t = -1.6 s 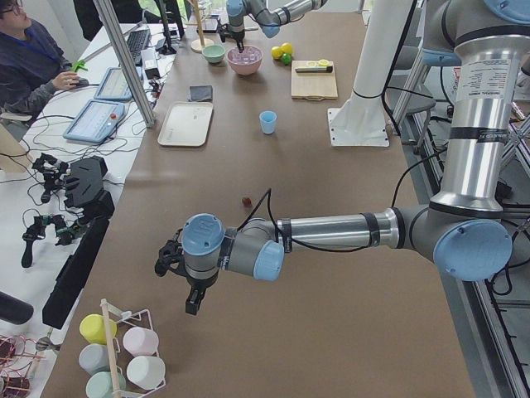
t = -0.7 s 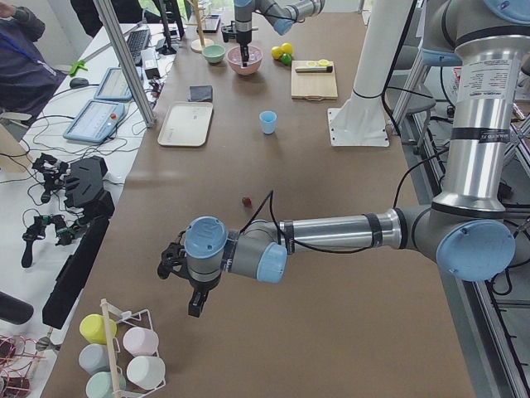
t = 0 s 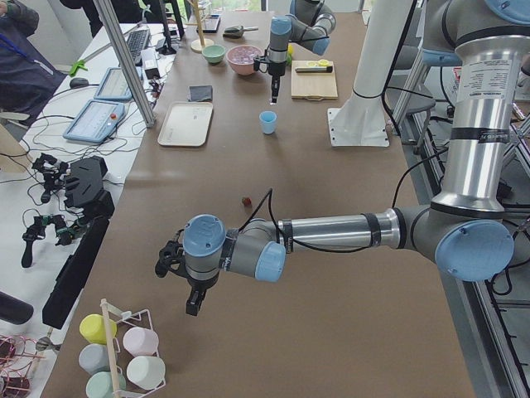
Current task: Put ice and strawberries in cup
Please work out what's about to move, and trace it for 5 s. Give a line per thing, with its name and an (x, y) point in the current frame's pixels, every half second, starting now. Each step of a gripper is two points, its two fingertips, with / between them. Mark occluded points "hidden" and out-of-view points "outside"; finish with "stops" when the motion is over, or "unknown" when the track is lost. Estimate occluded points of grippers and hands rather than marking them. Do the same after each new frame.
robot's left gripper: (196, 308)/(208, 278) (194, 306)/(206, 276) (191, 305)/(203, 275) (188, 303)/(200, 273) (178, 282)/(194, 255) (187, 250)/(199, 225) (215, 220)/(223, 197) (238, 199)/(242, 179) (241, 201)/(246, 182) (240, 207)/(244, 190) (240, 209)/(244, 194)
robot's right gripper: (273, 106)/(273, 103) (273, 112)/(273, 110) (268, 115)/(268, 113) (268, 116)/(269, 107) (264, 96)/(265, 87) (255, 76)/(256, 68) (251, 67)/(252, 59) (249, 70)/(250, 63) stops

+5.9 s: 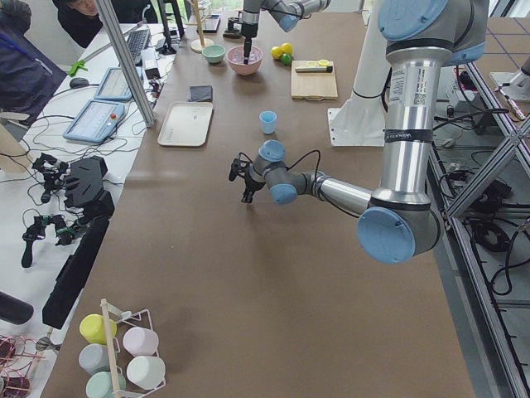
robot's left gripper: (243, 202)/(245, 196) (228, 175)/(230, 169) (229, 132)/(229, 126) (255, 113)/(254, 107) (265, 114)/(265, 108) (268, 115)/(268, 109) (264, 120)/(264, 103) (236, 136)/(237, 120) (207, 163)/(211, 147) (202, 234)/(211, 213) (212, 305)/(222, 273)
robot's right gripper: (245, 67)/(246, 60) (245, 66)/(246, 60) (245, 66)/(246, 59) (245, 65)/(246, 59) (245, 65)/(246, 59) (245, 65)/(246, 58) (245, 65)/(246, 58) (244, 63)/(246, 56) (242, 52)/(243, 45) (249, 25)/(249, 19) (261, 15)/(262, 8)

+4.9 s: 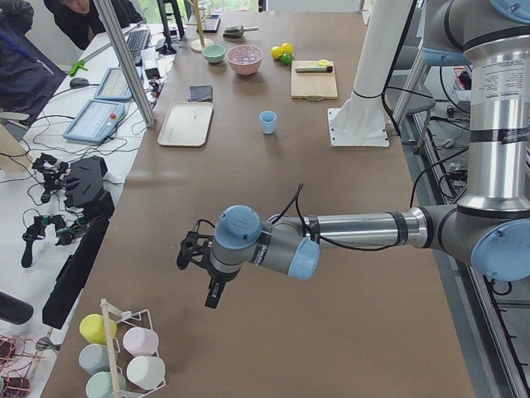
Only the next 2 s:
robot's left gripper: (211, 299)/(221, 269) (216, 315)/(225, 282) (210, 294)/(219, 263) (212, 279)/(219, 250) (211, 278)/(219, 249)
robot's right gripper: (260, 15)/(261, 9) (262, 12)/(264, 6) (266, 7)/(268, 0) stops

